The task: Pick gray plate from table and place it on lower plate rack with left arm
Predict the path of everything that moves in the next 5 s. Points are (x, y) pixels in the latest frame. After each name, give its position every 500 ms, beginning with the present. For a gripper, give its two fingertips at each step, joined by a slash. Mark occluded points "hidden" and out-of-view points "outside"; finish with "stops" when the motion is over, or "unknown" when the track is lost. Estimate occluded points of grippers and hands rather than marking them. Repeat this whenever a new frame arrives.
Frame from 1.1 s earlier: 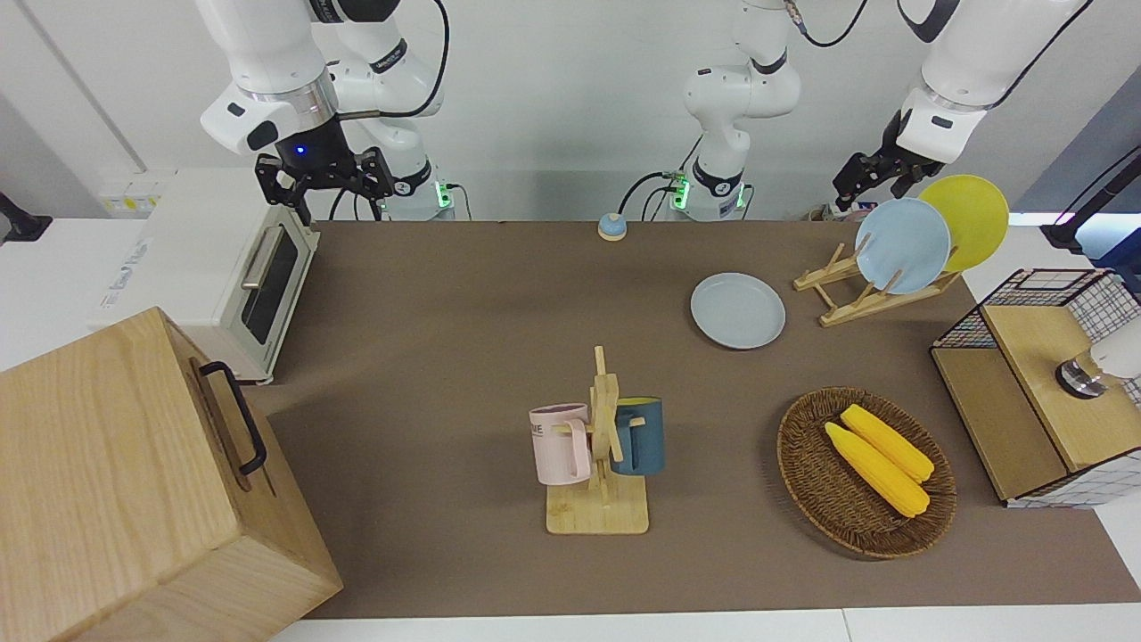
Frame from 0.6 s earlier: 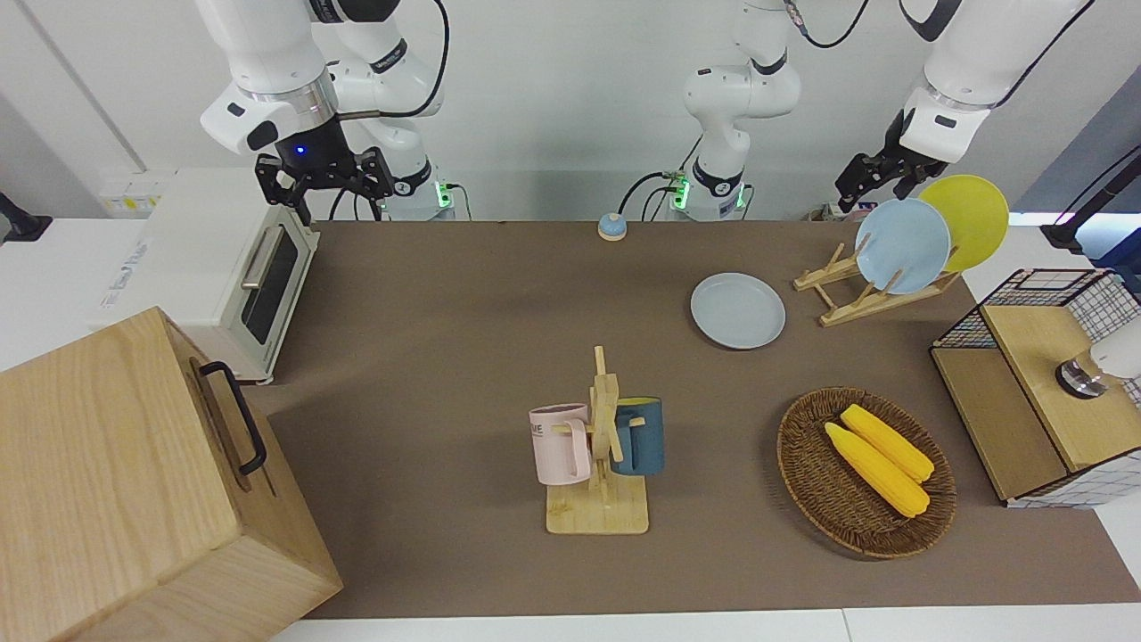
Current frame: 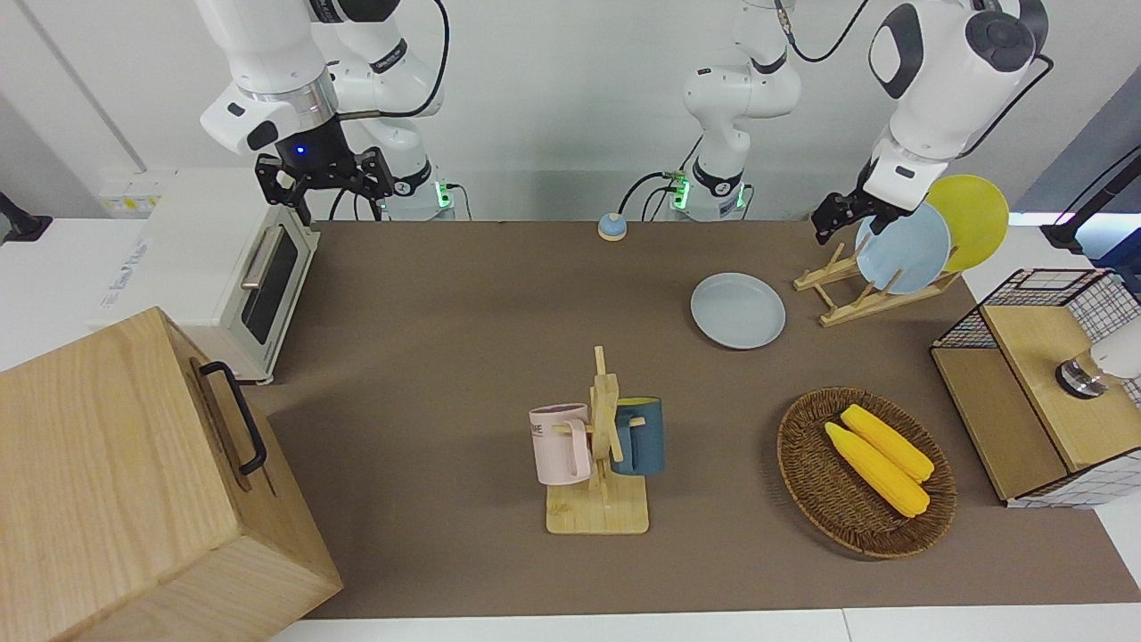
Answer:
gray plate: (738, 310) (738, 310) (738, 310) (738, 310) (738, 310) (738, 310) (737, 312) (757, 307) (784, 300) (793, 293) (799, 285)
right gripper: (820, 241)/(870, 237) (797, 264)/(828, 267) (773, 288)/(786, 297) (764, 293)/(773, 304) (757, 297)/(763, 306) (751, 299)/(754, 308) (756, 297)/(760, 304) (779, 286)/(783, 294) (809, 273)/(812, 281) (818, 264)/(822, 273) (824, 257)/(827, 266)

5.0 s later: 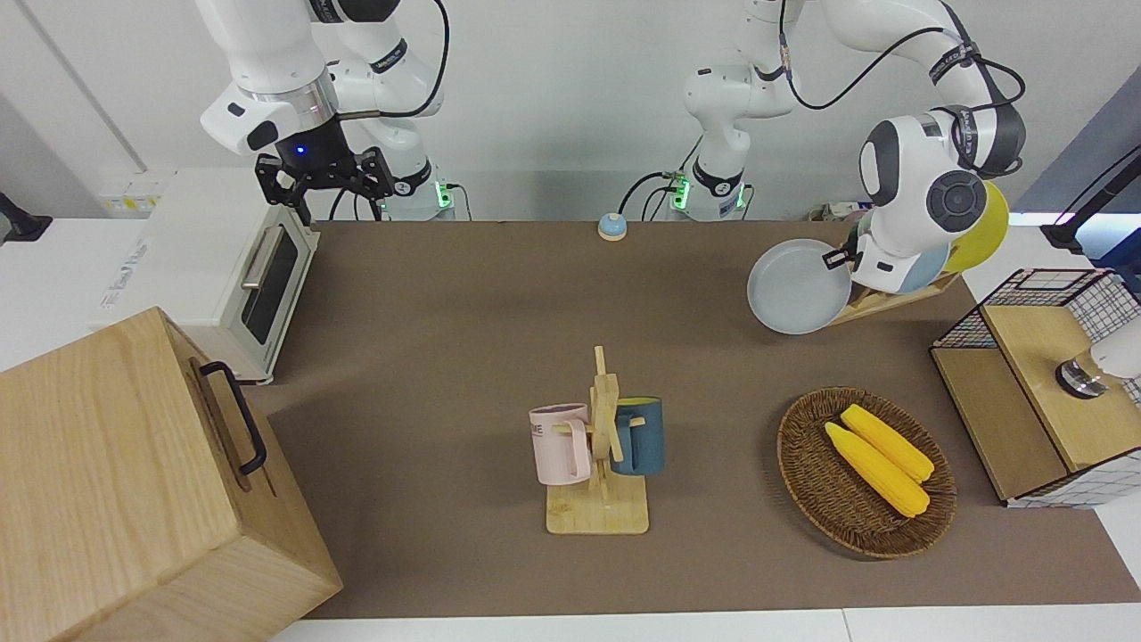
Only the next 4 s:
gray plate: (799, 285) (829, 270) (848, 263) (854, 266) (848, 269) stops
right gripper: (824, 257)/(827, 266) (837, 243)/(842, 251) (847, 239)/(853, 247) (840, 262)/(845, 269) (835, 265)/(841, 272) (825, 269)/(842, 275) (813, 278)/(845, 283) (809, 282)/(848, 285) (816, 267)/(851, 261)

